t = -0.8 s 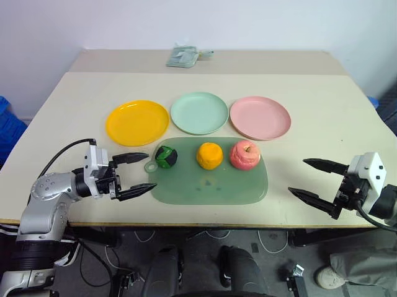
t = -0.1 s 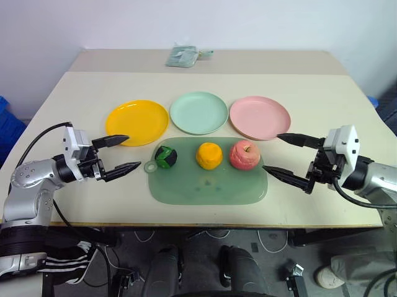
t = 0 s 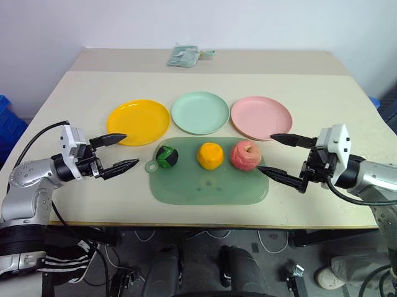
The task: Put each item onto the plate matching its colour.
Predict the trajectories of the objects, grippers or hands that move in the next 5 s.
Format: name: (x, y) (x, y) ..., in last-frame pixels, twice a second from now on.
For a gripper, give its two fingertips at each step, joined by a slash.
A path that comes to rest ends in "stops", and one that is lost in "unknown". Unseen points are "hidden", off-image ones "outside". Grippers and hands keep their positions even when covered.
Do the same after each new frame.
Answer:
green and black toy watermelon: (166, 157) (166, 157) (166, 153) (169, 132) (187, 115) (197, 116) (198, 121) stops
yellow-orange fruit: (210, 156) (210, 156) (210, 156) (210, 156) (212, 156) (213, 156) (213, 156) (214, 157) (197, 146) (151, 120) (136, 113)
left gripper: (127, 135)/(140, 160) (149, 135)/(161, 158) (160, 138)/(171, 155) (171, 123)/(184, 136) (186, 108)/(201, 114) (194, 89)/(212, 97) (206, 103)/(217, 121) (216, 134)/(223, 157) (197, 135)/(209, 152) (145, 113)/(164, 118) (127, 84)/(149, 92)
right gripper: (270, 136)/(257, 167) (256, 121)/(241, 154) (258, 120)/(243, 153) (260, 120)/(244, 152) (273, 107)/(251, 135) (278, 102)/(253, 128) (271, 110)/(250, 137) (268, 116)/(249, 144) (269, 114)/(250, 141) (268, 108)/(248, 134) (265, 110)/(245, 137)

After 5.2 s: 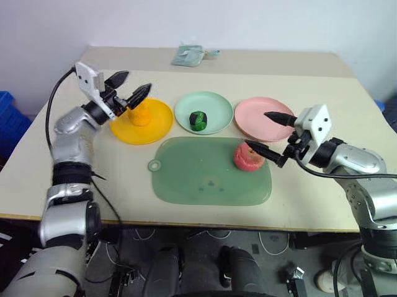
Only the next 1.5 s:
pink apple: (249, 156) (245, 155) (243, 153) (269, 113)
left gripper: (129, 71)/(152, 84) (159, 131)/(164, 158) (161, 128)/(167, 154) (159, 104)/(172, 126)
right gripper: (264, 113)/(244, 140) (251, 137)/(236, 160) (248, 140)/(235, 156) (271, 104)/(259, 113)

